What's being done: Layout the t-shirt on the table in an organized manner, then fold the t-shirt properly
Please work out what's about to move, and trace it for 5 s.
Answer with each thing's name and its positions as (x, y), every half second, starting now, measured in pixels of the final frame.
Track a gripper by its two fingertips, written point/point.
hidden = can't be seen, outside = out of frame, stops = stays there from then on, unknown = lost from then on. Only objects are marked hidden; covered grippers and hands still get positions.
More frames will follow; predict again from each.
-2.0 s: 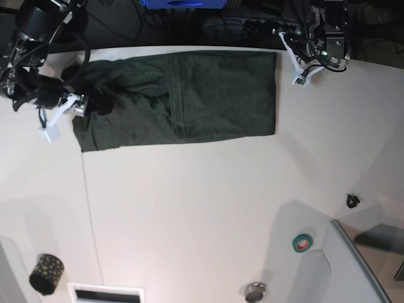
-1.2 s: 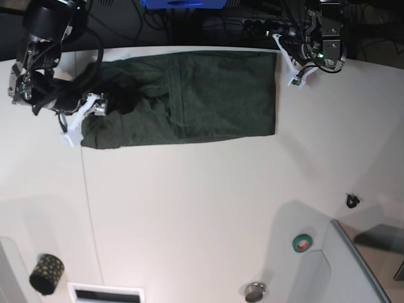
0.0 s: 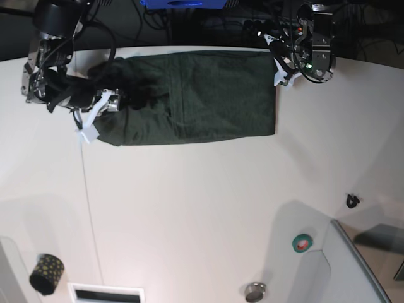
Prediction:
dark green t-shirt: (188, 98) (189, 95) (177, 98) (188, 99) (200, 100) (207, 100) (210, 99) (212, 99) (215, 101) (218, 102) (222, 96)
robot's left gripper: (276, 50)/(276, 50) (277, 48)/(277, 48) (265, 42)/(265, 42) (257, 47)/(257, 47) (256, 47)/(256, 47) (256, 47)/(256, 47) (260, 53)/(260, 53) (268, 131)/(267, 131) (292, 142)/(292, 142) (308, 109)/(308, 109) (319, 108)/(319, 108)
robot's right gripper: (145, 103)/(124, 102) (134, 95)/(131, 95) (121, 110)/(118, 111) (157, 112)/(153, 114) (188, 117)/(184, 119) (216, 109)/(212, 111) (218, 103)/(215, 105) (216, 107)/(213, 109) (218, 121)/(215, 123) (215, 107)/(212, 109) (224, 104)/(221, 105)

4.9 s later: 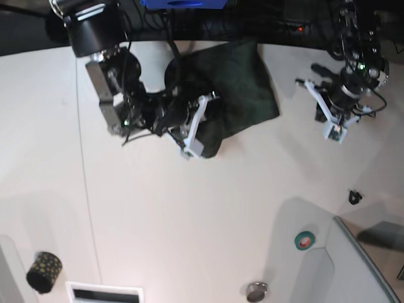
dark green t-shirt: (222, 94) (224, 102) (231, 103) (232, 98) (232, 98) (231, 104) (233, 99) stops
robot's left gripper: (320, 121)/(319, 121) (321, 115)/(321, 115) (327, 117)/(327, 117) (327, 120)/(327, 120) (352, 143)/(352, 143) (363, 110)/(362, 110) outside outside outside outside outside
robot's right gripper: (223, 110)/(219, 111) (214, 139)/(210, 141) (241, 103)/(234, 108) (233, 145)/(185, 169) (70, 140)/(21, 142) outside outside outside outside outside outside

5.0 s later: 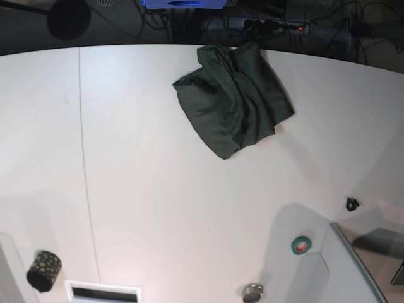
dark green t-shirt: (233, 99) (233, 99) (233, 99) (233, 99) (233, 99) (227, 101) (222, 103) (216, 105) (210, 109) stops
robot's left gripper: outside (317, 28)/(317, 28) (300, 85)/(300, 85) (299, 86)/(298, 86) (314, 84)/(313, 84) (297, 98)/(297, 98) (285, 108)/(285, 108) (247, 129)/(246, 129) (244, 161)/(244, 161) (286, 163)/(286, 163) (305, 95)/(305, 95)
robot's right gripper: outside outside (28, 36)/(28, 36) (106, 98)/(105, 98) (162, 125)/(162, 125) (155, 112)/(155, 112) (184, 98)/(183, 98) (177, 99)/(177, 99) (125, 125)/(124, 125) (117, 118)/(117, 118) (92, 92)/(92, 92)

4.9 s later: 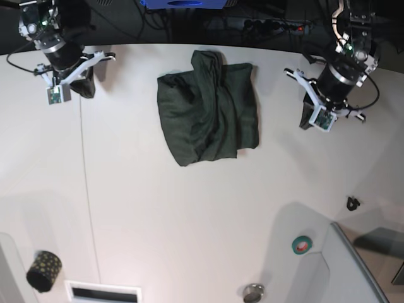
robot's left gripper: (304, 128)/(304, 127) (314, 5)/(314, 5) (281, 15)/(281, 15) (293, 60)/(293, 60) (312, 85)/(312, 85) (311, 91)/(311, 91) (313, 104)/(313, 104) (314, 105)/(313, 105) (286, 8)/(286, 8) (271, 40)/(271, 40) (268, 42)/(268, 42)
robot's right gripper: (97, 98)/(97, 98) (92, 98)/(92, 98) (91, 94)/(91, 94) (91, 95)/(91, 95) (90, 94)/(89, 94) (89, 104)/(89, 104) (90, 107)/(89, 107) (90, 107)/(90, 107) (90, 109)/(90, 109) (90, 103)/(90, 103) (90, 104)/(90, 104)

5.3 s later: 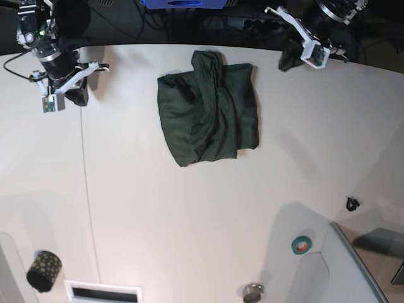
robot's left gripper: (282, 68)/(282, 68) (307, 51)/(307, 51) (344, 63)/(344, 63) (363, 56)/(363, 56) (362, 56)/(362, 56) (362, 56)/(362, 56) (362, 57)/(362, 57) (361, 57)/(361, 57) (362, 65)/(362, 65) (362, 68)/(362, 68) (363, 71)/(363, 71)
robot's right gripper: (90, 106)/(90, 106) (107, 101)/(107, 101) (174, 117)/(174, 117) (231, 131)/(207, 146) (208, 152)/(183, 161) (210, 148)/(185, 156) (216, 144)/(191, 151) (207, 147)/(205, 148) (252, 147)/(250, 148) (258, 146)/(256, 148) (274, 152)/(256, 168)

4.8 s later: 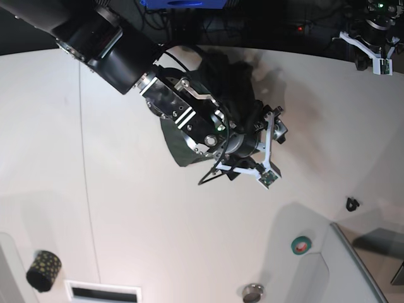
dark green t-shirt: (210, 111) (210, 111) (210, 111) (210, 111) (210, 111) (212, 111) (212, 110) (212, 110) (211, 110) (226, 109) (230, 109)
robot's left gripper: (363, 70)/(362, 70) (363, 74)/(363, 74) (362, 70)/(361, 70) (363, 70)/(363, 70) (363, 70)/(363, 70) (364, 74)/(364, 74) (364, 73)/(364, 73) (364, 73)/(364, 73) (364, 73)/(364, 73) (364, 73)/(364, 73) (348, 84)/(348, 84)
robot's right gripper: (284, 139)/(260, 160) (249, 89)/(231, 106) (243, 81)/(225, 96) (256, 77)/(239, 93) (256, 94)/(253, 96) (280, 90)/(279, 91) (284, 100)/(277, 106) (265, 91)/(253, 103) (252, 93)/(246, 99) (280, 109)/(279, 110) (278, 114)/(277, 115)

